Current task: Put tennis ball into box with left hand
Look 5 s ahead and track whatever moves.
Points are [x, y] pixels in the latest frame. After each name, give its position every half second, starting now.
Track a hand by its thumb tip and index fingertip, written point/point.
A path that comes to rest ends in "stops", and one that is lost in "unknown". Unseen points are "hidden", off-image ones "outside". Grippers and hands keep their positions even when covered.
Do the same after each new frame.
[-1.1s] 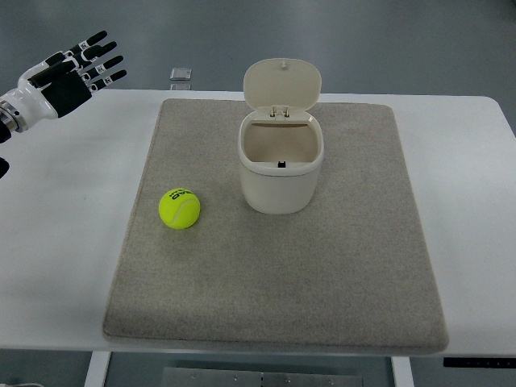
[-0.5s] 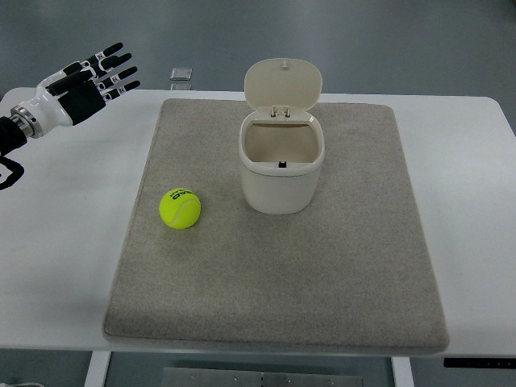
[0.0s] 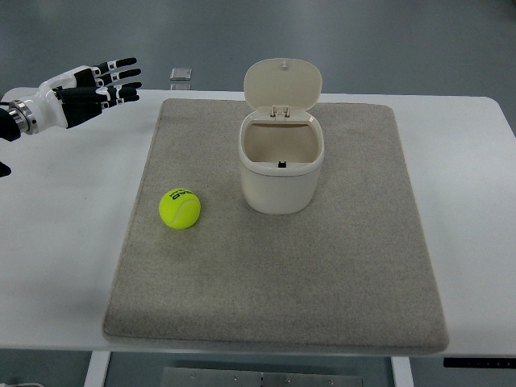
yellow tennis ball: [180, 209] [180, 209] [180, 209] [180, 209] [178, 209] [182, 198] [199, 166] [216, 134] [254, 127] [271, 132] [284, 144]
black and white robot hand: [106, 98]/[135, 60] [126, 124]/[140, 70] [129, 182]/[164, 129] [141, 220]/[188, 173] [160, 227]/[202, 195] [173, 219]/[208, 195] [189, 187]/[227, 163] [206, 156]/[247, 131] [243, 149]/[284, 126] [260, 153]/[300, 131] [262, 154]/[313, 127]

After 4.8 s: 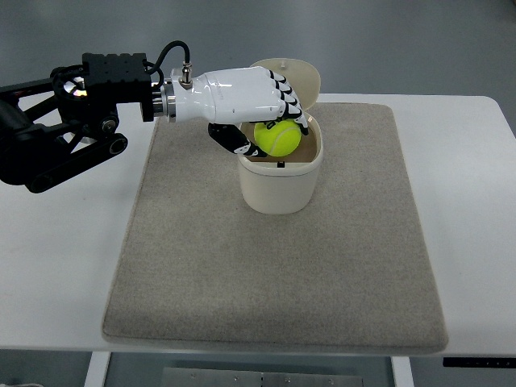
yellow tennis ball: [277, 135] [293, 156] stops
black and white robot hand: [265, 155]/[306, 134] [257, 154]/[321, 117] [203, 141]/[244, 76] [160, 129]/[189, 54] [134, 120]/[167, 62] [108, 110]/[146, 70] [97, 94]/[136, 56] [92, 88]/[130, 48] [91, 88]/[130, 48] [96, 86]/[134, 47] [98, 85]/[137, 46]

